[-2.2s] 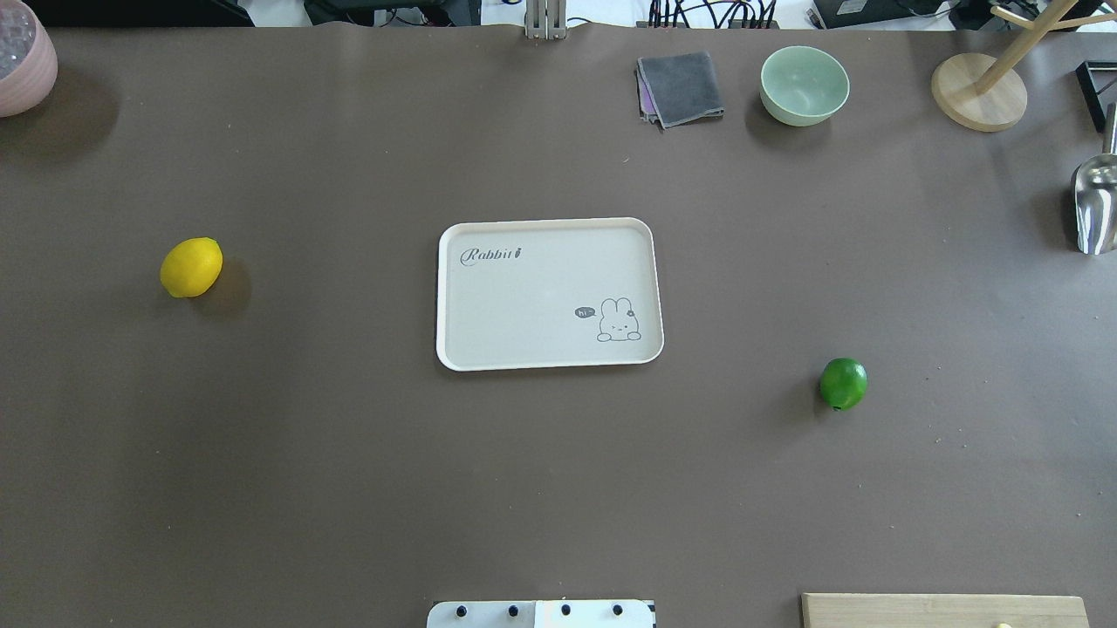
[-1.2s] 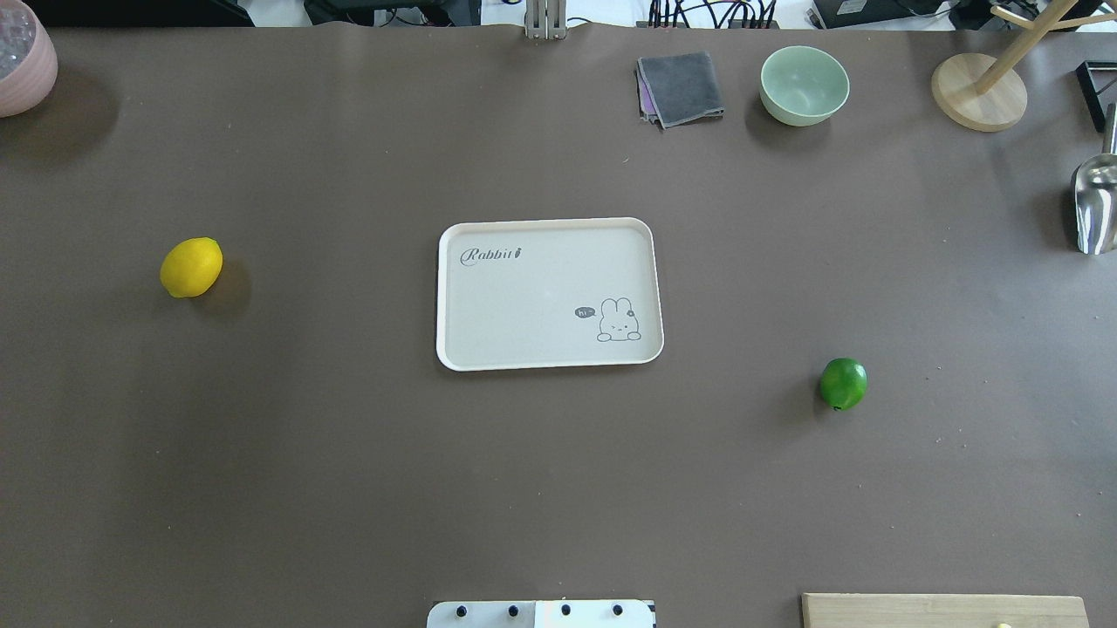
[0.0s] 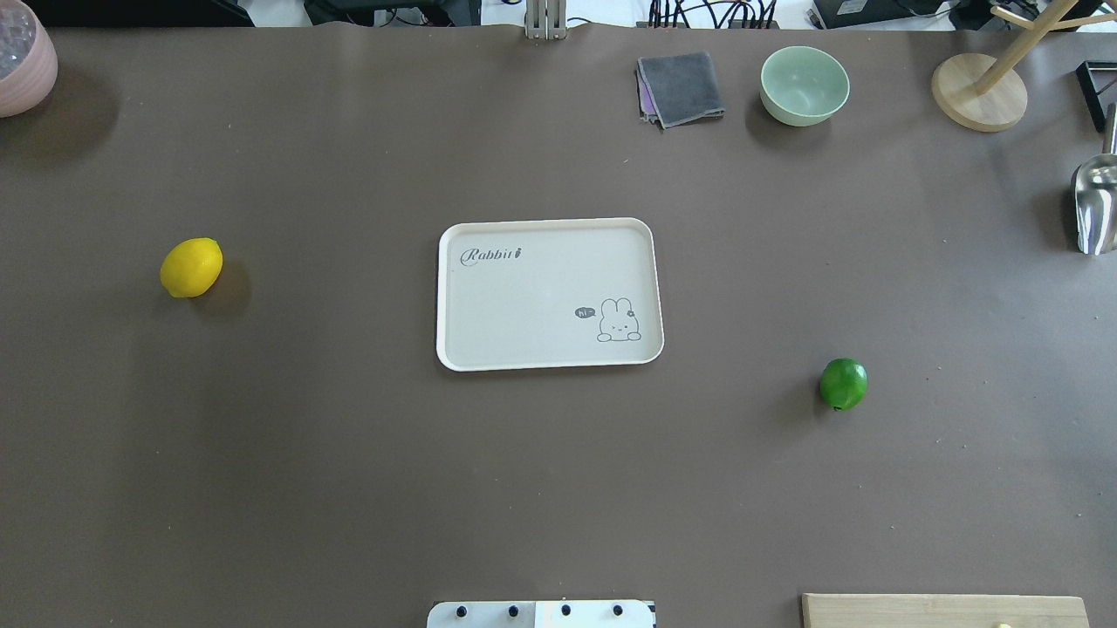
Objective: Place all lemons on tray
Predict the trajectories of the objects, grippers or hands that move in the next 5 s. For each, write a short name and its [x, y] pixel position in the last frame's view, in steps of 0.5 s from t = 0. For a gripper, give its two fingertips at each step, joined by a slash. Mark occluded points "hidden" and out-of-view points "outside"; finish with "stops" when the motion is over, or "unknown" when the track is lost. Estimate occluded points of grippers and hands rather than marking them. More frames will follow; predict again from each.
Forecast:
yellow lemon: [192, 267] [192, 267] [192, 267] [192, 267] [192, 267] [198, 267] [205, 267] [272, 270] [371, 274] [453, 281] [529, 289]
robot's left gripper: outside [27, 204]/[83, 218] [114, 228]/[162, 246] [143, 242]/[188, 261] [152, 255]/[196, 274] [161, 264]/[204, 282] [184, 270]/[223, 285] [233, 265]/[268, 266] [351, 279]/[390, 273] [441, 300]/[481, 292] [447, 302]/[502, 283]
robot's right gripper: outside [1070, 277]/outside [1046, 284]/[1109, 275] stops

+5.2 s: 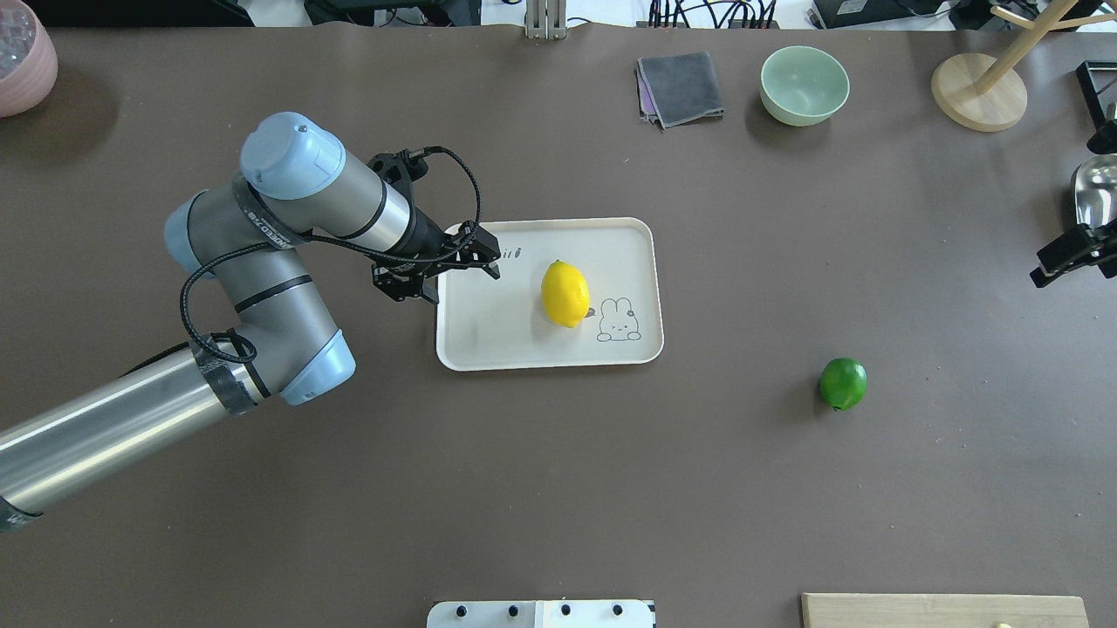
yellow lemon: [565, 293] [591, 290] [616, 286] [628, 283] stops
green lime: [843, 384] [843, 384] [843, 384] [843, 384] [843, 384] [842, 384] [823, 375] [786, 356] [742, 337] [680, 321] [618, 305]
robot's left gripper: [434, 295]/[489, 273] [307, 235]/[361, 219] [157, 197]/[212, 197] [102, 187]/[157, 192] stops
robot's right gripper: [1037, 281]/[1101, 272] [1013, 275]/[1078, 269] [940, 295]/[1009, 301] [872, 343]/[944, 358] [824, 365]/[894, 383] [810, 374]/[876, 389] [818, 384]/[856, 392] [792, 373]/[830, 382] [719, 330]/[759, 340] [617, 280]/[656, 291] [556, 274]/[594, 283]

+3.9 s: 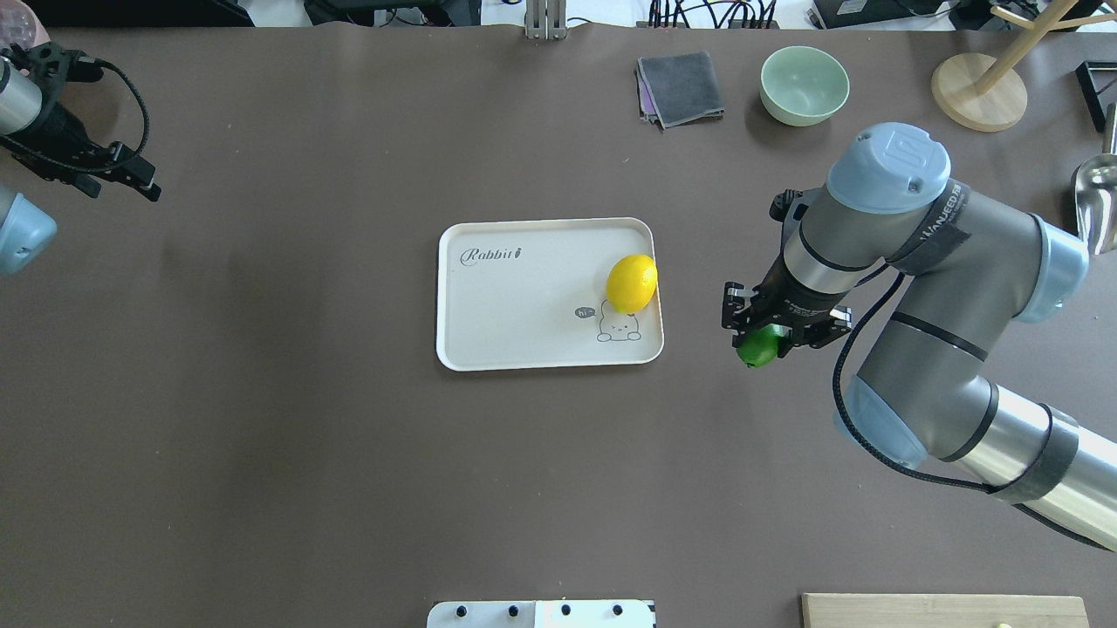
green lime: [759, 342] [697, 326] [635, 310] [573, 294] stops
robot's left gripper: [98, 190]/[154, 195] [97, 191]/[153, 196] [98, 191]/[154, 196] [98, 191]/[154, 195] [84, 178]/[140, 182] outside/[46, 156] outside outside outside outside outside
robot's right gripper: [739, 342]/[778, 351] [650, 294]/[689, 305] [563, 271]/[600, 280] [546, 275]/[605, 289] [574, 248]/[637, 264] [700, 218]/[765, 229] [939, 225]/[1014, 221] outside outside stops

